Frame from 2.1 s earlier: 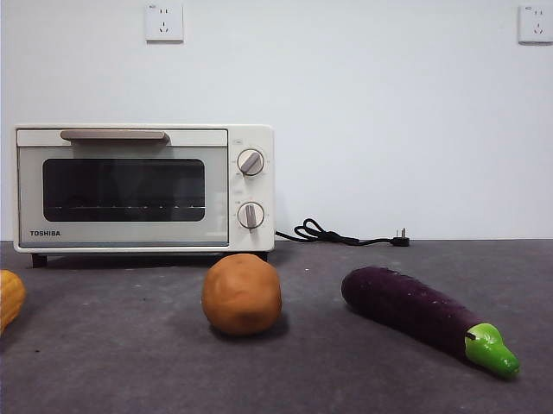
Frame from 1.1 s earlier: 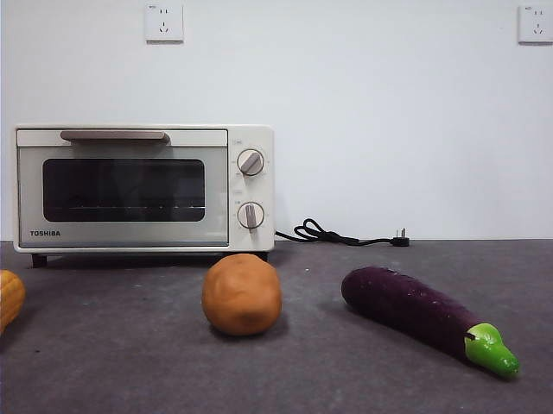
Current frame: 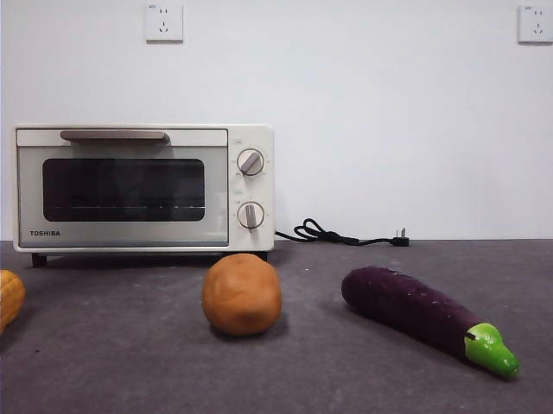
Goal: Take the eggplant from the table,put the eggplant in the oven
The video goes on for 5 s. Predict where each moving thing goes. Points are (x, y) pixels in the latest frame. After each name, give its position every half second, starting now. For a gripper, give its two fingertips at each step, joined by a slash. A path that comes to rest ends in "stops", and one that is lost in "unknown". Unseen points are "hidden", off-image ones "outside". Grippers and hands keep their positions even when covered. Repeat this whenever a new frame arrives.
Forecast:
oven door with glass window: (123, 187) (123, 187) (123, 187) (123, 187) (123, 187) (123, 187) (123, 187) (122, 187) (118, 189) (112, 192) (111, 193)
left gripper: outside outside outside outside (68, 80)/(72, 76) (85, 111)/(89, 108) (100, 130)/(103, 127) (114, 131)/(118, 127) (143, 143)/(148, 140) (165, 158)/(170, 154) (160, 92)/(165, 89)

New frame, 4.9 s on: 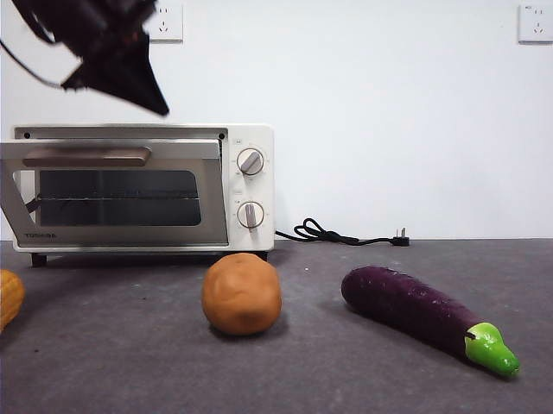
purple eggplant with green stem: (426, 317) (426, 317) (426, 317) (426, 317) (426, 317) (426, 317) (426, 317) (426, 317) (426, 317) (428, 318) (308, 91)
oven door with glass window: (112, 192) (107, 199) (99, 238) (99, 250) stops
left gripper: (164, 115)/(168, 111) (146, 7)/(151, 3) outside outside outside outside outside outside outside outside outside
right gripper: outside outside outside outside outside outside (352, 110)/(444, 142) (374, 249)/(478, 262) (423, 342)/(498, 340) (454, 348)/(487, 338) (324, 92)/(361, 106)

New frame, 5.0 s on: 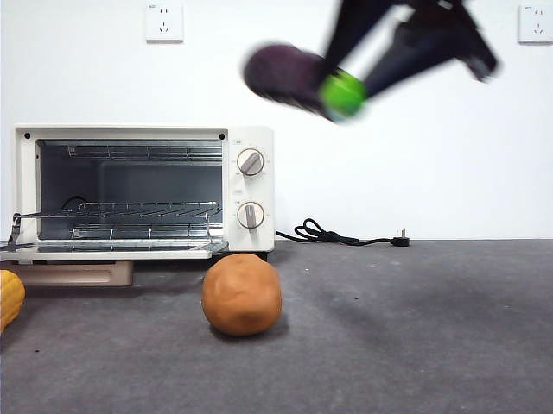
purple eggplant with green stem: (302, 81) (95, 90) (57, 144) (135, 169) (176, 178) (176, 198) stops
right gripper: (319, 81)/(356, 97) (80, 87)/(113, 120) (38, 137)/(54, 165) (117, 167)/(125, 186) (156, 171)/(165, 191) (148, 153)/(175, 187) (148, 129)/(183, 162) (193, 3)/(223, 14) outside outside outside

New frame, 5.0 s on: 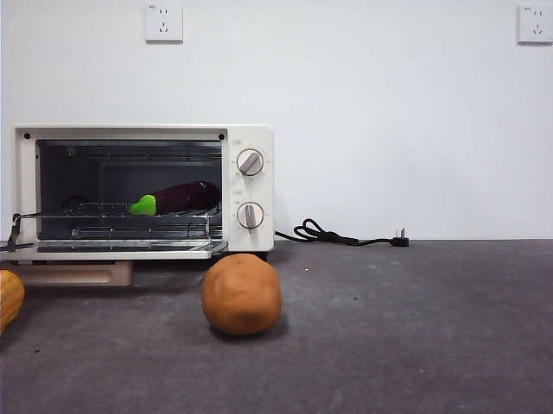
purple eggplant with green stem: (176, 198) (176, 198) (176, 198) (176, 198) (176, 198) (176, 198) (176, 198) (176, 198) (179, 192) (183, 186) (190, 185)
oven door with glass window: (99, 254) (99, 254) (99, 254) (99, 254) (99, 254) (99, 254) (99, 254) (99, 254) (102, 227) (105, 206) (115, 190)
left gripper: outside outside outside outside outside outside outside outside outside (1, 201)/(3, 198) (14, 182)/(16, 177)

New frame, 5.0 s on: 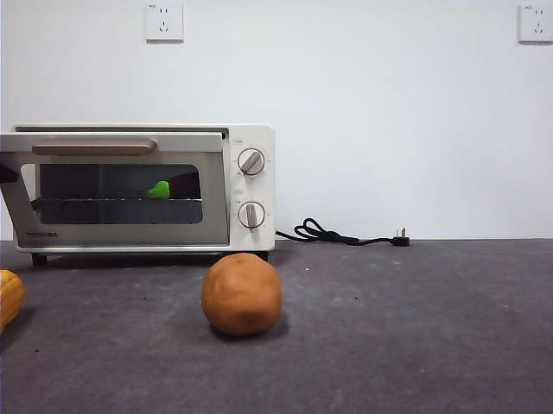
left gripper: (15, 180)/(17, 176) (26, 174)/(28, 170) (21, 118)/(24, 114) (30, 59)/(34, 55) outside outside outside outside outside outside outside

